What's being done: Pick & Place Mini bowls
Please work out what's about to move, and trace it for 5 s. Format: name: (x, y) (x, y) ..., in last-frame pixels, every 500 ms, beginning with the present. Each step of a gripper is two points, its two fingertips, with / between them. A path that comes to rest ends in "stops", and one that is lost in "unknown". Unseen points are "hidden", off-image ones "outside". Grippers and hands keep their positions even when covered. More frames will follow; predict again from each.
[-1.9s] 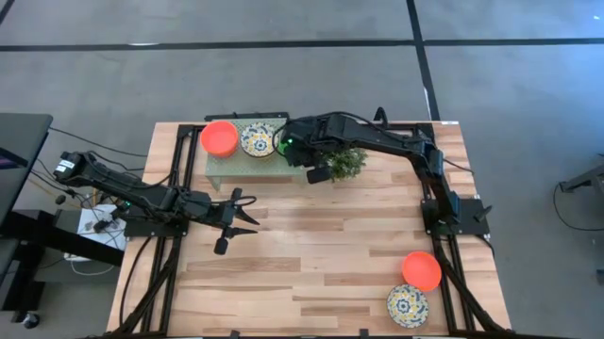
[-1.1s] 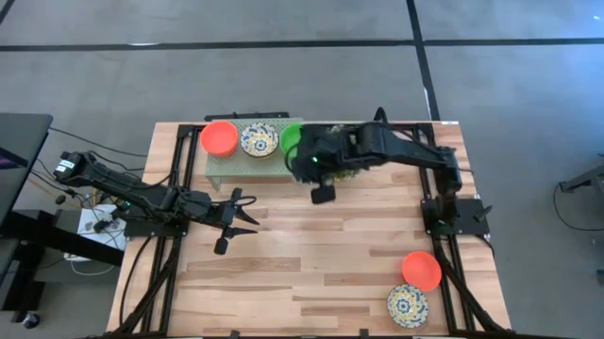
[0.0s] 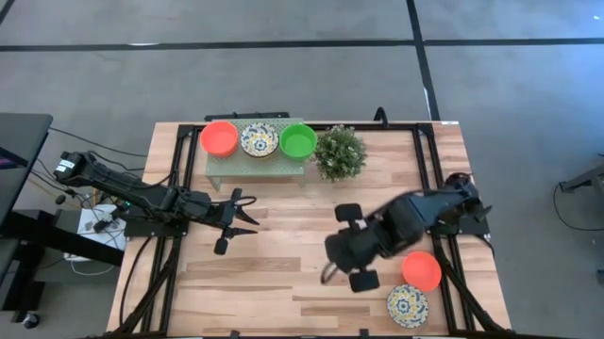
robot's right gripper: (338, 254)/(337, 249) (351, 272)/(351, 267) (375, 281)/(376, 277) (402, 298)/(405, 296) (416, 305)/(420, 303) (425, 296)/(428, 294) (421, 293)/(424, 291) (419, 299)/(422, 297) (417, 300)/(420, 299) (421, 299)/(424, 297) (421, 297)/(424, 295)

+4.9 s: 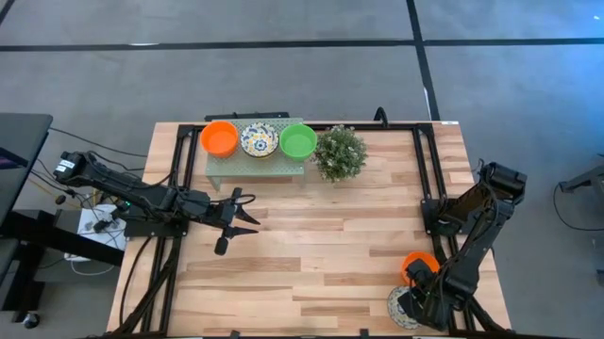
blue and yellow patterned bowl: (408, 307) (399, 305) (391, 300) (388, 304) (386, 309) (384, 313) (384, 313) (375, 303) (331, 247) (298, 196) (269, 145)
robot's left gripper: (260, 225)/(258, 232) (260, 225)/(258, 232) (260, 225)/(258, 232) (260, 225)/(258, 232) (259, 225)/(258, 232) (259, 225)/(258, 232) (259, 225)/(258, 232) (259, 225)/(258, 232) (255, 231)/(253, 238) (242, 217)/(240, 224) (240, 216)/(238, 223)
robot's right gripper: (422, 297)/(425, 295) (408, 291)/(410, 289) (399, 291)/(401, 289) (396, 286)/(396, 286) (386, 276)/(386, 276) (381, 287)/(385, 281) (385, 303)/(391, 291) (387, 299)/(387, 298) (343, 245)/(344, 244) (294, 171)/(294, 171) (277, 126)/(277, 126)

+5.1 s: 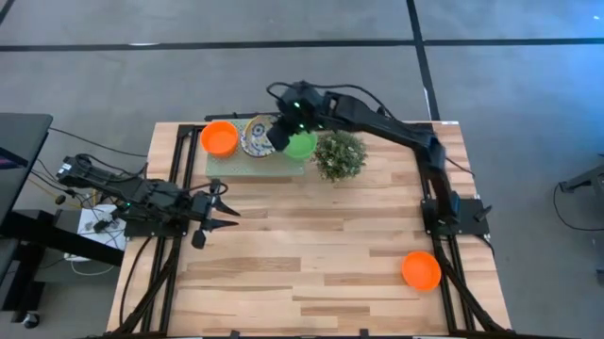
robot's right gripper: (274, 123)/(275, 123) (277, 124)/(277, 124) (278, 123)/(279, 123) (275, 126)/(275, 126) (272, 126)/(273, 126) (271, 127)/(272, 125) (270, 127)/(273, 123) (264, 122)/(269, 115) (273, 149)/(275, 141) (313, 211)/(312, 200) (321, 217)/(321, 207)

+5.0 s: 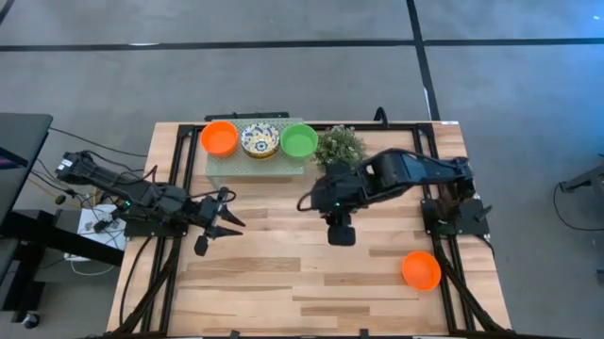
orange bowl: (421, 270) (421, 270) (421, 270) (421, 270) (421, 270) (421, 270) (401, 265) (351, 252) (307, 242) (285, 244) (274, 243)
robot's left gripper: (245, 226)/(243, 233) (242, 234)/(239, 241) (243, 230)/(241, 237) (243, 230)/(241, 237) (243, 230)/(241, 237) (243, 230)/(241, 237) (243, 230)/(241, 237) (244, 230)/(241, 237) (249, 241)/(246, 248) (260, 237)/(257, 243) (264, 242)/(260, 248)
robot's right gripper: (321, 217)/(321, 207) (340, 203)/(341, 194) (353, 229)/(355, 222) (381, 258)/(386, 254) (406, 286)/(414, 283) (403, 282)/(410, 278) (397, 283)/(401, 280) (366, 273)/(367, 273) (313, 257)/(313, 257) (293, 259)/(293, 259) (284, 259)/(284, 259)

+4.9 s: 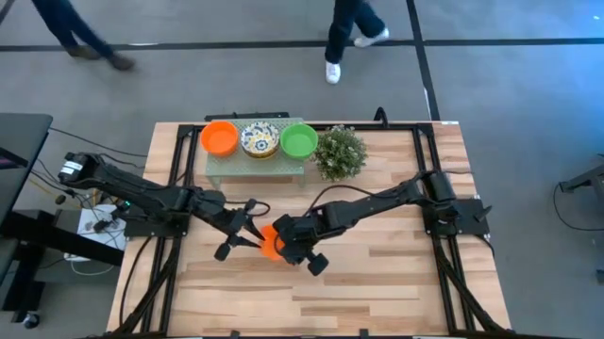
orange bowl: (275, 242) (274, 247) (271, 239) (262, 225) (250, 210) (232, 181) (213, 145) (210, 131) (217, 129) (218, 131) (219, 135)
robot's left gripper: (264, 241)/(261, 248) (263, 245)/(260, 250) (260, 251)/(259, 252) (258, 255)/(258, 255) (246, 237)/(246, 237) (232, 201)/(232, 201) (215, 162)/(215, 162) (214, 147)/(214, 147) (220, 143)/(221, 143) stops
robot's right gripper: (287, 257)/(287, 257) (285, 259)/(285, 259) (278, 251)/(275, 247) (281, 250)/(276, 241) (301, 243)/(299, 238) (308, 226)/(307, 222) (312, 208)/(312, 204) (308, 204)/(308, 200) (308, 205)/(308, 201) (308, 208)/(308, 205) (308, 210)/(308, 206)

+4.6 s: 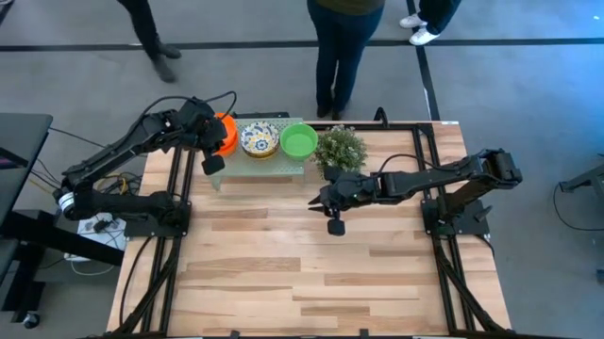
robot's left gripper: (223, 144)/(223, 145) (222, 142)/(224, 146) (221, 140)/(224, 148) (206, 154)/(208, 160) (223, 170)/(224, 175) (215, 174)/(215, 179) (223, 177)/(223, 181) (230, 180)/(230, 184) (230, 180)/(230, 185) (236, 187)/(237, 191) (239, 189)/(239, 193)
robot's right gripper: (308, 209)/(308, 205) (308, 210)/(308, 206) (308, 210)/(308, 206) (305, 195)/(305, 191) (328, 182)/(328, 177) (351, 180)/(351, 176) (366, 185)/(366, 181) (378, 188)/(378, 184) stops

